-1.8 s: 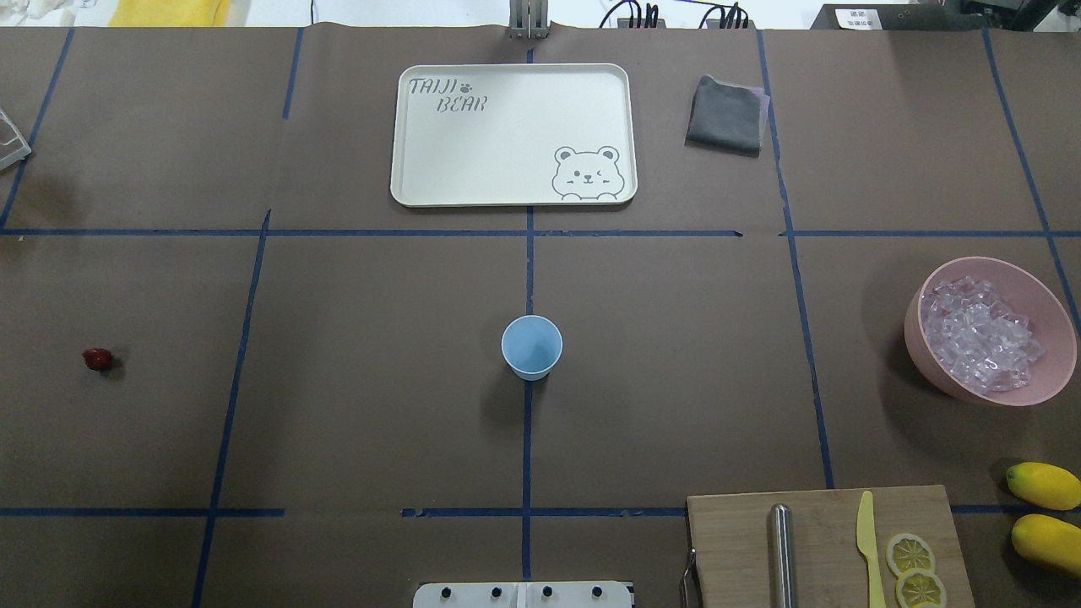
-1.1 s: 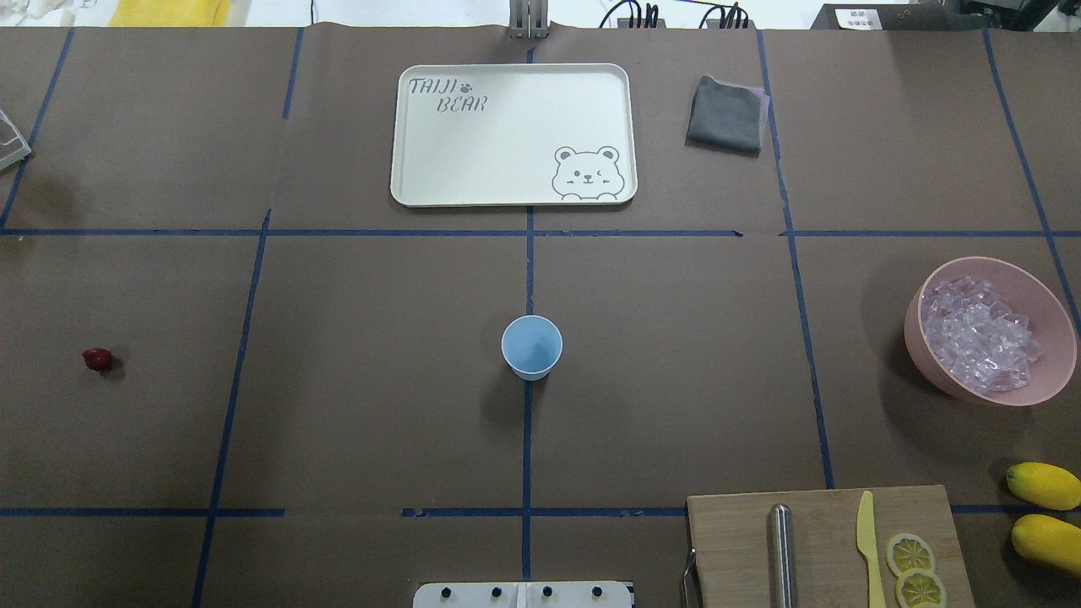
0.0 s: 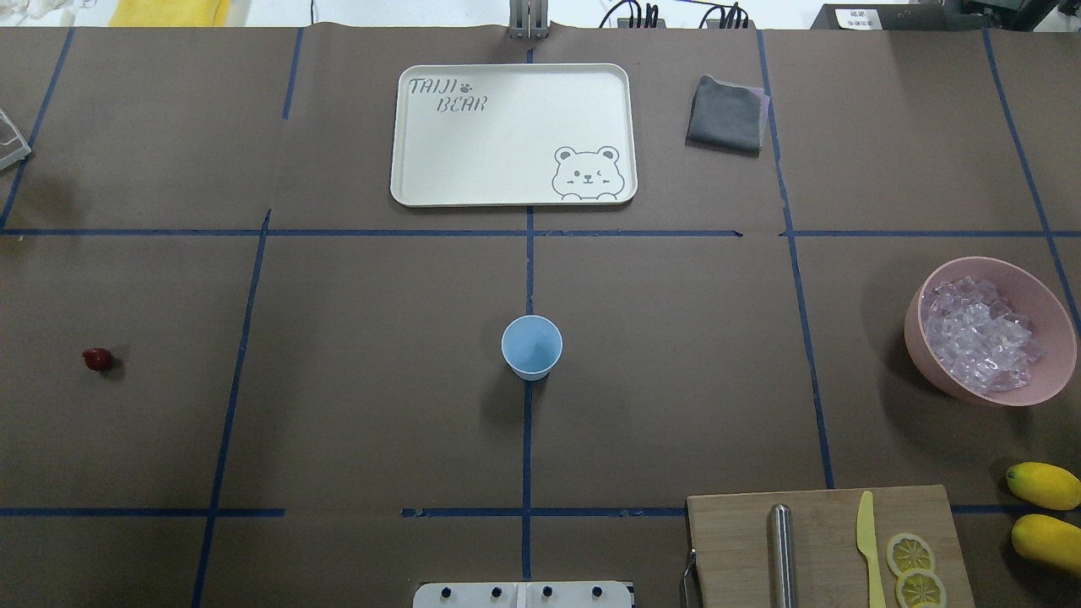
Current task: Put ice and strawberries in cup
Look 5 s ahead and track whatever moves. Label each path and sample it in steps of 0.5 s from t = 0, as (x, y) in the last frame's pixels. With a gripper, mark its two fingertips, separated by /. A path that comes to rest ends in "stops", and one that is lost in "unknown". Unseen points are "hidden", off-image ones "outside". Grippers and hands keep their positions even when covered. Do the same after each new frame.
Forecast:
clear ice cube: (1008, 343) (1008, 343) (1008, 343) (1008, 343) (1008, 343) (1008, 343) (1015, 340) (983, 281) (958, 233) (696, 285) (616, 292)
robot's right gripper: outside (1069, 304)/outside (1013, 330)/(1067, 314) (1002, 341)/(1053, 325) (992, 347)/(1040, 331) (999, 345)/(1025, 336) (1013, 337)/(1026, 333) (1019, 278)/(1035, 275) (907, 248)/(923, 245) (691, 284)/(709, 282) (563, 304)/(582, 303)

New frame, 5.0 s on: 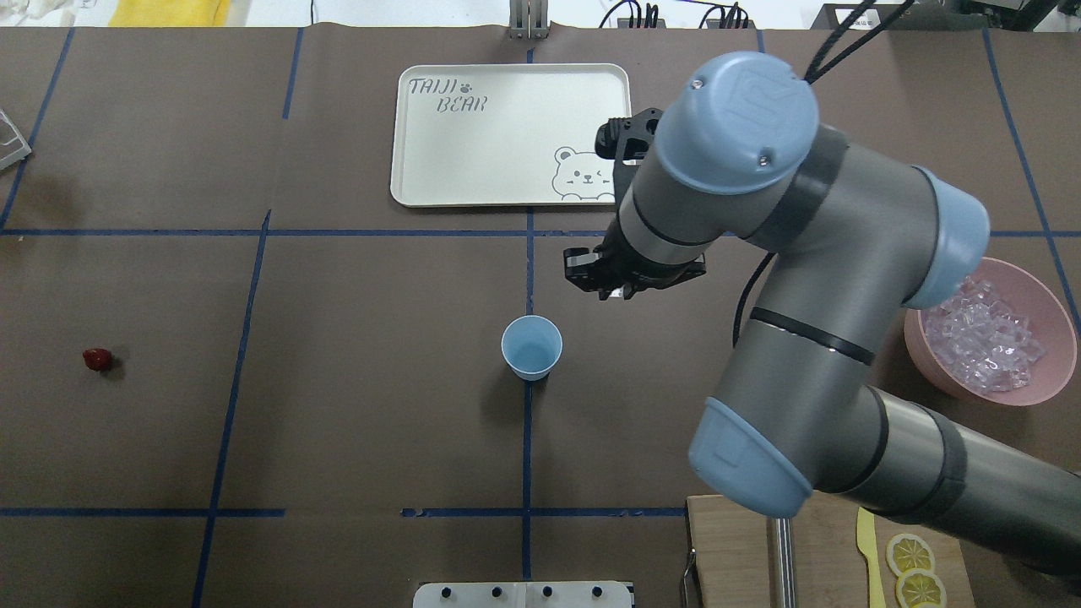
clear ice cube: (616, 292) hidden hidden hidden hidden (532, 356) stops
robot's right gripper: (567, 302)/(585, 302) (529, 334)/(546, 333) (526, 343)/(542, 342) (509, 344)/(559, 342) (516, 310)/(587, 307) (634, 262)/(704, 250) (828, 239)/(890, 216) (1011, 252)/(1069, 224) (1057, 267)/outside (1011, 282)/(1071, 262) (971, 305)/(1029, 287)

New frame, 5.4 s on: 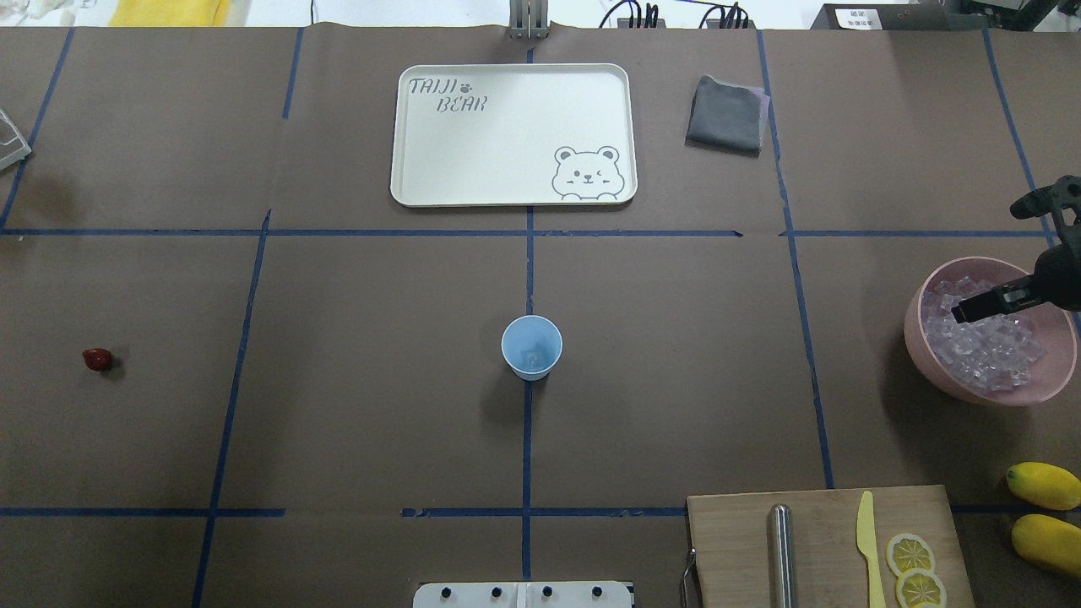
clear ice cube: (966, 321) (966, 321) (970, 320) (981, 302) (978, 278) (844, 266) (652, 306) (556, 327) (543, 339) (532, 350) (534, 351)
robot's right gripper: (954, 316)/(1010, 299) (951, 320)/(1000, 304) (963, 315)/(977, 311) (976, 302)/(991, 297) (972, 269)/(988, 265) (834, 252)/(851, 248) (642, 301)/(661, 299) (526, 325)/(545, 323) (520, 336)/(538, 334) (513, 337)/(556, 334) (507, 323)/(578, 318)

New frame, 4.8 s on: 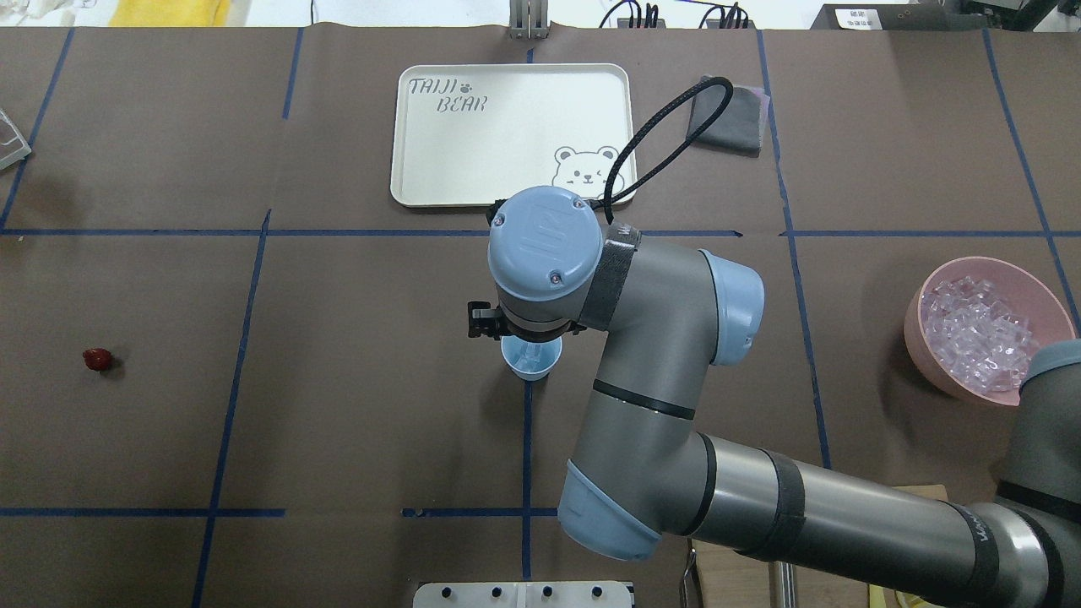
robot's right gripper: (501, 332)/(571, 327) (572, 304)/(643, 295) (741, 288)/(809, 268) (911, 302)/(973, 282) (983, 322)/(1044, 304) (984, 323)/(1044, 307) (963, 338)/(1017, 322) (940, 343)/(989, 328) (940, 343)/(985, 328) (944, 347)/(985, 334) (951, 347)/(975, 339)

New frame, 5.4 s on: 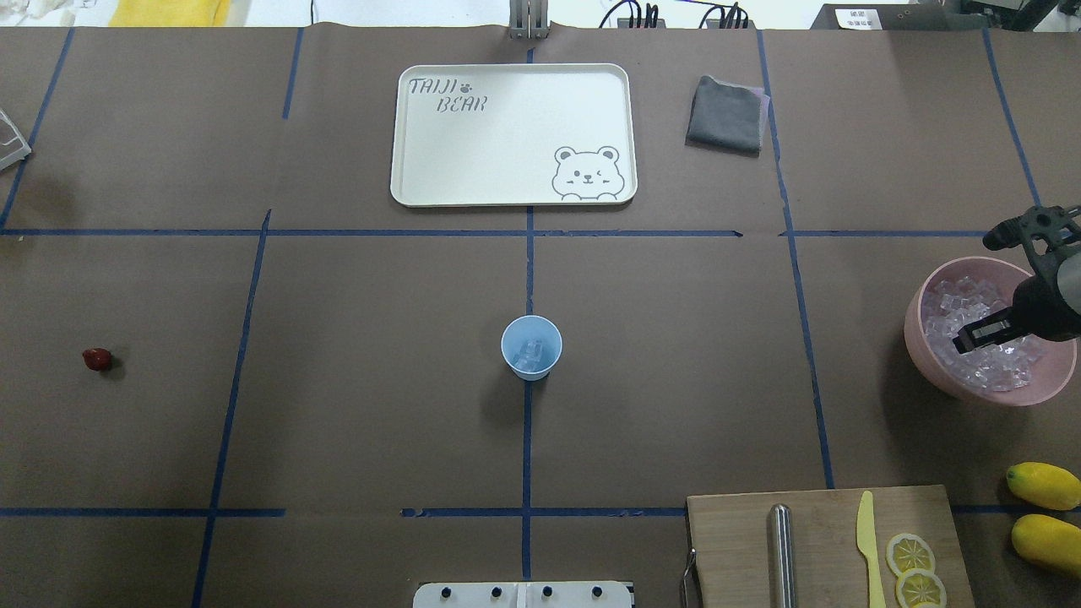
clear ice cube: (964, 351) (949, 320) (933, 289) (876, 275) (707, 307) (589, 325) (533, 338) (529, 346) stops
robot's right gripper: (957, 346)/(972, 341) (973, 315)/(988, 310) (976, 255)/(995, 252) (876, 266)/(894, 262) (674, 307)/(694, 305) (554, 324)/(573, 324) (523, 331)/(540, 331) (521, 335)/(549, 334) (500, 323)/(569, 322) (569, 246)/(641, 240) (756, 210)/(822, 191)

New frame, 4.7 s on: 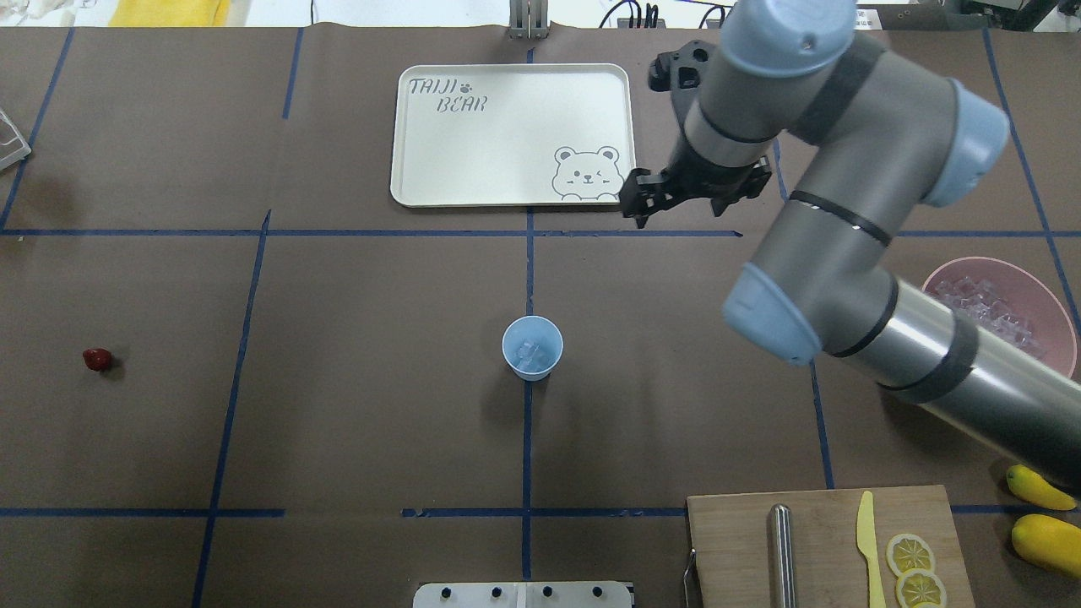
robot's left gripper: outside outside outside outside outside outside outside/(40, 292) (32, 324)/(96, 332) (58, 350)/(117, 358) (78, 356)/(121, 362) (95, 355)/(114, 358)
robot's right gripper: (635, 224)/(705, 213) (841, 210)/(904, 186) (1055, 220)/outside outside outside outside stops

